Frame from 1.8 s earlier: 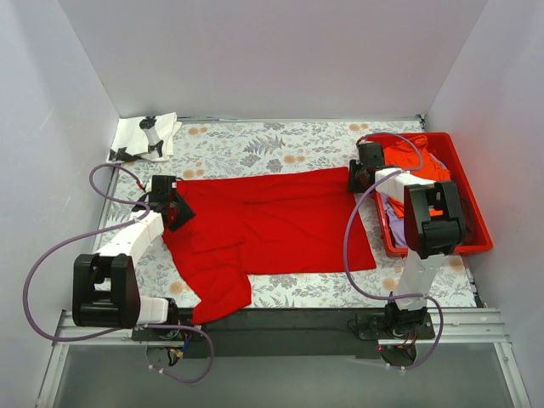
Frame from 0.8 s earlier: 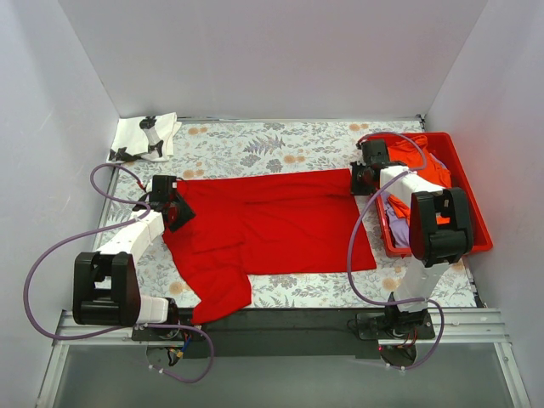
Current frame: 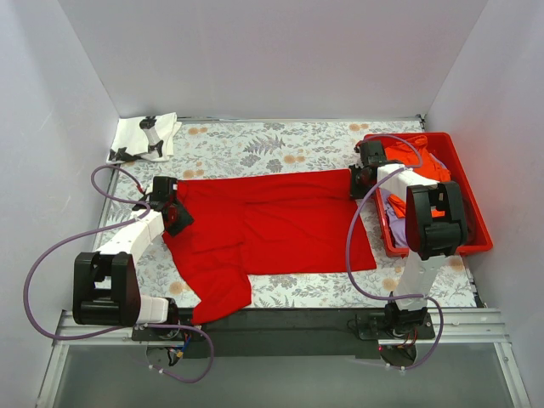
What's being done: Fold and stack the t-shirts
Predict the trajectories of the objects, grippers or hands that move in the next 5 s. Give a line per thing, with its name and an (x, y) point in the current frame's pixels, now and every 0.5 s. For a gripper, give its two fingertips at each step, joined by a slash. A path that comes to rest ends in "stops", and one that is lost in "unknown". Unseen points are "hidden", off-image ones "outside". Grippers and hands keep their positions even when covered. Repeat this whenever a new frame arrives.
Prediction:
red t-shirt: (262, 232) (262, 232) (262, 232) (262, 232) (262, 232) (262, 232) (262, 232) (265, 231) (265, 230) (262, 220) (260, 212)
robot's left gripper: (182, 229)/(189, 224) (181, 232)/(187, 227) (184, 219)/(192, 212) (182, 239)/(190, 232) (187, 247)/(194, 241) (189, 245)/(195, 240) (190, 245)/(196, 240) (189, 246)/(196, 240) (182, 235)/(189, 229) (177, 212)/(183, 207) (171, 202)/(184, 190)
robot's right gripper: (352, 197)/(352, 197) (352, 197)/(354, 197) (314, 186)/(320, 186) (255, 215)/(260, 216) (243, 235)/(248, 236) (240, 236)/(244, 237) (242, 236)/(246, 237) (257, 236)/(262, 236) (304, 209)/(311, 209) (333, 195)/(339, 196) (337, 186)/(347, 186)

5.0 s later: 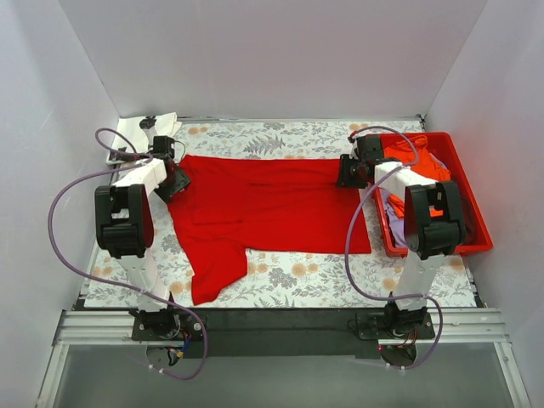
red t-shirt: (260, 212) (260, 212) (260, 213) (259, 213) (257, 216) (257, 216) (257, 217) (255, 218) (253, 204) (253, 198) (253, 197)
robot's left gripper: (172, 201)/(184, 190) (169, 235)/(179, 225) (176, 249)/(185, 241) (179, 247)/(180, 246) (173, 248)/(174, 247) (171, 247)/(172, 246) (171, 246)/(172, 245) (168, 235)/(169, 233) (169, 207)/(170, 206) stops
robot's right gripper: (337, 185)/(346, 186) (347, 217)/(358, 217) (352, 230)/(362, 230) (353, 233)/(364, 233) (356, 245)/(367, 246) (358, 253)/(368, 254) (360, 255)/(365, 256) (364, 254)/(364, 254) (361, 223)/(361, 223) (360, 202)/(360, 202) (357, 196)/(357, 196)

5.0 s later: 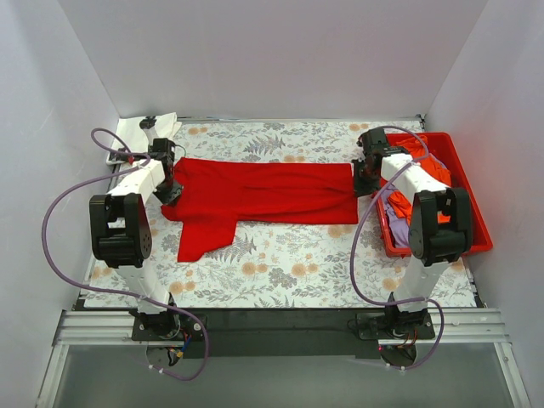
red t-shirt: (252, 197) (252, 195) (252, 194) (252, 194) (252, 194) (250, 197) (242, 207) (239, 210) (239, 210) (242, 207) (246, 205)
robot's left gripper: (171, 206)/(173, 205) (170, 195)/(171, 193) (163, 200)/(176, 189) (158, 232)/(167, 216) (163, 223)/(170, 209) (163, 220)/(164, 218) (146, 235)/(148, 232) (157, 232)/(170, 220) (184, 267)/(198, 258) (191, 258)/(193, 257) (192, 190)/(194, 189)
robot's right gripper: (357, 196)/(357, 196) (355, 195)/(355, 195) (351, 194)/(359, 194) (342, 214)/(347, 215) (337, 210)/(341, 211) (342, 215)/(346, 217) (355, 225)/(360, 226) (343, 223)/(350, 223) (328, 233)/(337, 232) stops

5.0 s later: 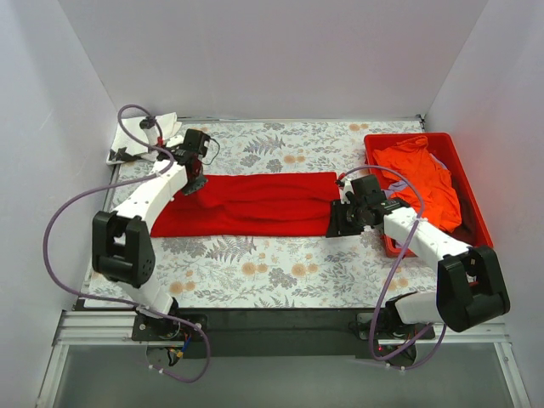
robot's left gripper: (191, 192)/(192, 191) (192, 179)/(207, 173) (181, 202)/(197, 193) (184, 236)/(199, 226) (185, 232)/(201, 222) (184, 231)/(199, 221) (160, 238)/(171, 222) (151, 239)/(160, 221) (154, 234)/(155, 232) (150, 252)/(153, 246) (147, 230)/(156, 213)
robot's right gripper: (326, 235)/(335, 234) (325, 231)/(334, 230) (312, 223)/(317, 222) (271, 221)/(274, 220) (260, 219)/(263, 218) (284, 195)/(289, 195) (310, 223)/(319, 223) (317, 219)/(326, 219) (326, 227)/(334, 229) (339, 238)/(349, 240) (323, 220)/(331, 220)

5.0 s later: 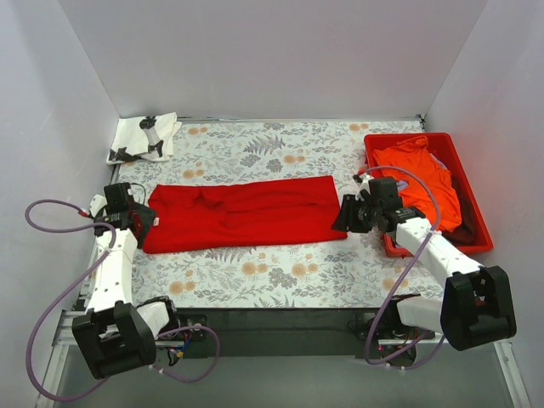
red t-shirt: (246, 215) (246, 215) (249, 219) (252, 227) stops
robot's left gripper: (144, 237)/(152, 219) (178, 224)/(188, 212) (183, 242)/(194, 229) (185, 244)/(198, 230) (191, 228)/(200, 219) (192, 222)/(199, 214) (194, 220)/(197, 216) (193, 215)/(194, 214) stops
robot's right gripper: (332, 227)/(341, 227) (283, 212)/(290, 210) (304, 231)/(312, 230) (314, 224)/(321, 222) (252, 208)/(257, 204) (230, 210)/(235, 207) (219, 226)/(225, 225) (221, 219)/(227, 219) (218, 217)/(224, 218) (220, 213)/(225, 215) (226, 215)/(226, 215)

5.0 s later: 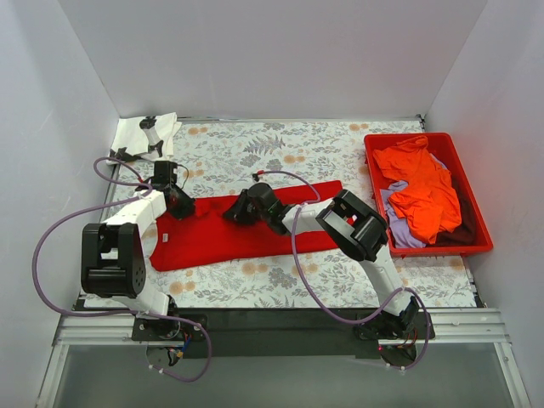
robot's left gripper: (192, 213)/(193, 211) (190, 208)/(191, 207) (186, 209)/(187, 207) (183, 211)/(185, 210) (184, 212)/(185, 211) (182, 215)/(183, 214) (180, 226)/(183, 223) (176, 220)/(183, 212) (188, 226)/(193, 220) (181, 227)/(195, 211) (199, 219)/(219, 211)
robot's right gripper: (225, 214)/(226, 215) (229, 218)/(229, 218) (227, 219)/(227, 219) (224, 224)/(224, 224) (225, 223)/(228, 224) (230, 227)/(230, 227) (230, 234)/(231, 234) (233, 221)/(236, 221) (221, 222)/(224, 222) (239, 210)/(243, 209) (316, 204)/(324, 203)

